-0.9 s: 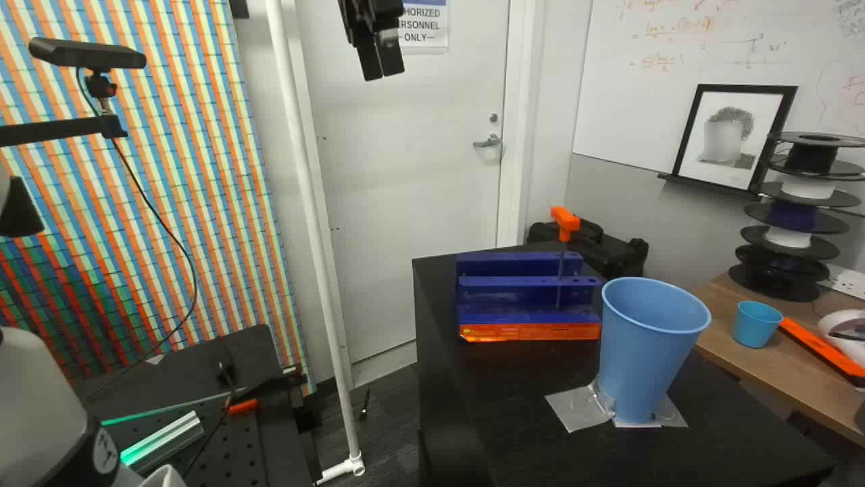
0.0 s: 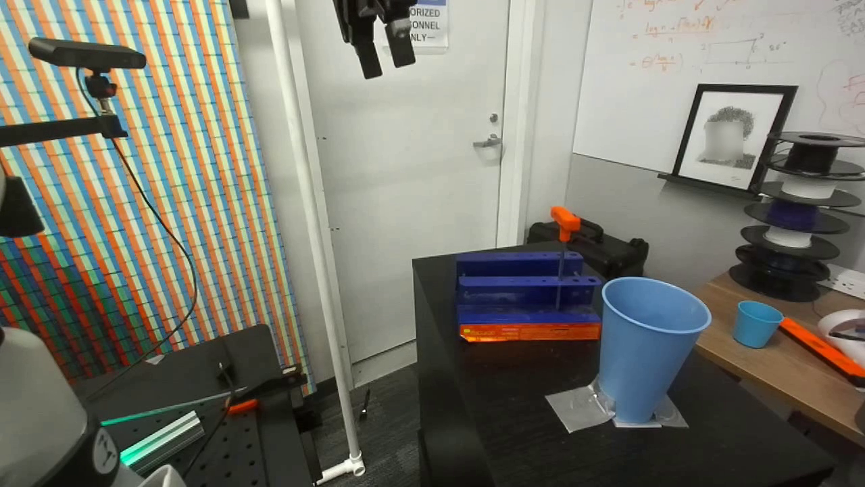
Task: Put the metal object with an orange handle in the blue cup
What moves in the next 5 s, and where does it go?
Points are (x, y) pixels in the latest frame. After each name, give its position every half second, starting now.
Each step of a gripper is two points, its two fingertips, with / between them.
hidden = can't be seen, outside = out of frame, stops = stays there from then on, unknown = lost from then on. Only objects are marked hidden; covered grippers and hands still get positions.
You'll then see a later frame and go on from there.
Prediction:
orange-handled T hex key: (564, 253) (564, 253) (564, 253) (564, 253) (567, 250) (571, 247) (573, 189) (600, 156) (620, 207) (622, 285) (624, 322)
gripper: (407, 66)/(377, 79) (503, 100)/(438, 112) (572, 167)/(492, 170) (596, 198)/(524, 200) (595, 230)/(553, 229) (577, 234)/(563, 234) (577, 168)/(563, 170) (603, 87)/(584, 93) (633, 162)/(609, 166) (633, 238)/(610, 239) (653, 171)/(579, 176)

